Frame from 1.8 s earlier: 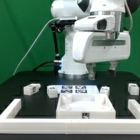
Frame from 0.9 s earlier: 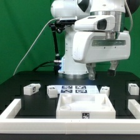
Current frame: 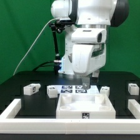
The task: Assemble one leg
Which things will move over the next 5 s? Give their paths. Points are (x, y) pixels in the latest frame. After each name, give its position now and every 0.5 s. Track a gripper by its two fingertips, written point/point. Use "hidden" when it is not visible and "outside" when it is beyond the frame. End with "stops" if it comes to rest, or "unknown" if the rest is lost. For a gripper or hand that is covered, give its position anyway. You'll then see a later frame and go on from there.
white square tabletop: (85, 107) (85, 107) (85, 107) (85, 107) (85, 107) (85, 107) (84, 107) (84, 107) (92, 109) (96, 110) (103, 111)
gripper: (87, 89)/(93, 84) (88, 90)/(93, 85) (95, 93)/(93, 89) (94, 93)/(92, 89) (85, 96)/(83, 92) (87, 103)/(86, 98) (87, 101)/(86, 99) (87, 101)/(86, 100) (90, 102)/(89, 101) (94, 102)/(94, 101) (102, 104)/(102, 103)

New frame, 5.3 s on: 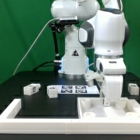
gripper: (106, 105)/(105, 104) (107, 105)/(106, 104) (108, 108)/(105, 101) (108, 109)/(105, 101) (114, 88)/(114, 83) (115, 86)/(118, 81) (109, 84)/(125, 82) (124, 79)/outside (129, 79)/outside (118, 85)/(135, 84) (120, 85)/(138, 85)

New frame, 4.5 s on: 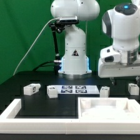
white table leg with tags: (133, 89) (133, 89) (133, 89) (133, 89) (132, 89) (131, 89) (129, 87) (127, 82) (127, 77) (126, 80) (130, 79)
gripper: (118, 85)/(135, 84) (120, 85)/(138, 85) (125, 86)/outside (126, 86)/outside (121, 88)/(138, 88) (125, 89)/(137, 89) (126, 89)/(134, 90) (123, 84)/(131, 84) (124, 76)/(132, 76) (121, 83)/(129, 81) (133, 72)/outside

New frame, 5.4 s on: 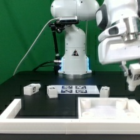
white table leg with tags: (134, 77) (134, 77) (131, 83) (132, 93) (133, 99) (133, 102) (133, 103) (134, 103) stops
gripper: (131, 75)/(139, 74) (131, 75)/outside (127, 79)/(136, 78) (129, 88)/(138, 87) (128, 96)/(138, 95) (128, 100)/(138, 99) (126, 101)/(138, 100) (122, 102)/outside (123, 90)/outside (126, 95)/outside (128, 95)/outside

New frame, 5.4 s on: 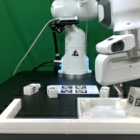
white table leg with tags: (135, 103) (135, 103) (134, 103) (134, 103) (133, 103) (133, 103) stops
gripper: (126, 98)/outside (127, 99)/outside (130, 99)/outside (130, 99)/outside (128, 98)/(139, 98) (129, 98)/(139, 99) (123, 98)/outside (123, 99)/outside (121, 102)/(139, 98) (126, 101)/(135, 100) (127, 102)/(138, 101)

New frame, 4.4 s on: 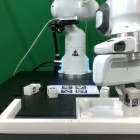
gripper: (126, 101)/(135, 99) (126, 102)/(137, 100) (127, 102)/(138, 102) (128, 101)/(137, 102) (120, 101)/outside (122, 99)/outside (123, 99)/outside (128, 99)/(139, 98) (128, 99)/(139, 99) (129, 98)/(139, 100) (130, 98)/(137, 100)

